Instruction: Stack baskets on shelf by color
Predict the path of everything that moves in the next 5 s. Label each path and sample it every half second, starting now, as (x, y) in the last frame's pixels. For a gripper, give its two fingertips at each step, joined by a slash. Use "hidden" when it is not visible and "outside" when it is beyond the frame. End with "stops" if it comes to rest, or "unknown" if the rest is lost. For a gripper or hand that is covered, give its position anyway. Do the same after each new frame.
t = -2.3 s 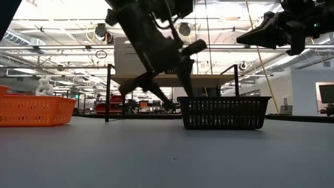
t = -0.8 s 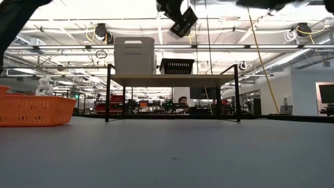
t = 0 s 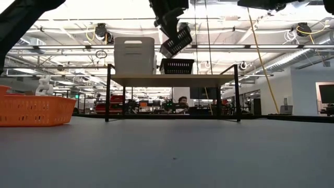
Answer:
black slotted basket: (176, 42) (174, 50) (174, 56) (174, 60) (174, 63) stops
orange slotted basket: (34, 111) (34, 111) (34, 111) (34, 111) (34, 111) (34, 111) (34, 111) (34, 111) (34, 111) (34, 111) (65, 104)
robot's left gripper: (178, 43)/(178, 43) (174, 48)/(175, 48) (177, 45)/(178, 45) (180, 44)/(181, 45) (178, 50)/(180, 51) (178, 51)/(180, 52) (146, 13)/(148, 10) (89, 69)/(91, 71) (60, 97)/(64, 99) (77, 87)/(81, 88) (54, 105)/(70, 109)
robot's right gripper: (240, 3)/(240, 3) (240, 3)/(240, 3) (240, 3)/(240, 3) (240, 3)/(240, 3) (239, 3)/(239, 3) (239, 3)/(239, 3) (239, 3)/(239, 3) outside stops

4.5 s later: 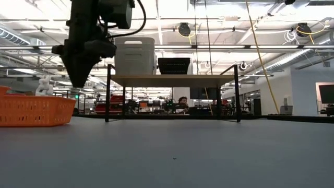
orange slotted basket: (34, 111) (68, 103) (101, 96) (165, 61) (196, 20) (203, 8) (206, 37) (208, 47) (206, 63) (206, 65) (207, 67)
robot's left gripper: (77, 88)/(81, 89) (53, 107)/(69, 112) (87, 101)/(88, 100) (156, 26)/(156, 25) outside (209, 5)/(209, 5) (208, 35)/(208, 35) (208, 42)/(209, 42) (208, 62)/(208, 63) (207, 59)/(208, 60) (209, 50)/(211, 52)
robot's right gripper: outside outside outside outside (260, 7)/(260, 7) (266, 1)/(266, 1) (268, 4)/(268, 5) (270, 2)/(270, 2) stops

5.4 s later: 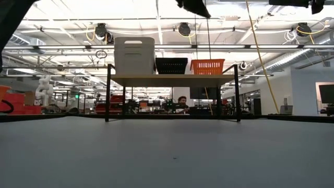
orange slotted basket: (2, 97) (2, 97) (2, 97) (2, 97) (2, 97) (2, 97) (2, 97) (13, 84) (56, 58) (119, 40) (182, 23)
robot's left gripper: (208, 16)/(211, 18) outside (178, 15)/(182, 13) (154, 27)/(159, 25) (87, 58)/(92, 59) outside/(6, 59) outside outside outside outside outside
robot's right gripper: (271, 1)/(271, 1) outside outside outside outside outside outside outside outside outside outside

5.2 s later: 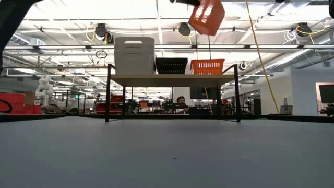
orange slotted basket: (207, 16) (202, 38) (201, 42) (202, 59) (205, 65) (205, 65) (205, 65) (205, 65) (205, 65) (205, 65) hidden
orange slotted basket: hidden hidden hidden hidden hidden hidden hidden hidden hidden (330, 95) (285, 94)
robot's left gripper: (200, 2)/(200, 2) (198, 29)/(199, 29) (198, 34)/(198, 34) (199, 42)/(199, 41) (197, 40)/(201, 40) (231, 46)/(232, 48) (277, 58)/(275, 66) outside outside outside (273, 75)/(273, 76)

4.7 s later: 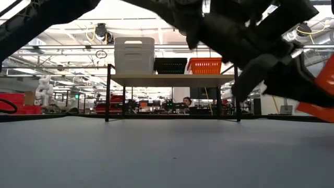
orange slotted basket: (328, 91) (257, 95) (230, 101) (233, 108) (233, 108) (233, 104) (223, 66) (214, 28) (208, 14) (206, 31) (203, 48)
robot's left gripper: outside (236, 91)/(236, 91) (204, 117)/(204, 118) (207, 108)/(203, 115) (211, 108)/(208, 112) (224, 102)/(224, 103) (223, 100)/(223, 100) (215, 35)/(216, 35) (208, 7)/(208, 7) (205, 30)/(205, 30) (205, 41)/(206, 41)

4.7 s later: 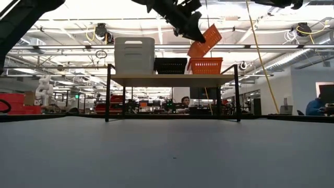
orange slotted basket: (205, 42) (201, 51) (204, 63) stops
robot's left gripper: (206, 40)/(206, 40) (200, 44)/(203, 44) (197, 43)/(202, 42) outside (130, 6)/(130, 5) (96, 19)/(96, 18) (83, 24)/(83, 24) (87, 56)/(87, 56) (89, 56)/(89, 56) stops
robot's right gripper: outside/(255, 1) outside/(255, 1) outside/(255, 1) outside (210, 20)/(210, 20) (226, 13)/(226, 13) (248, 15)/(248, 15) (256, 27)/(255, 28) (252, 46)/(251, 47) (258, 34)/(258, 35) (265, 23)/(265, 23)

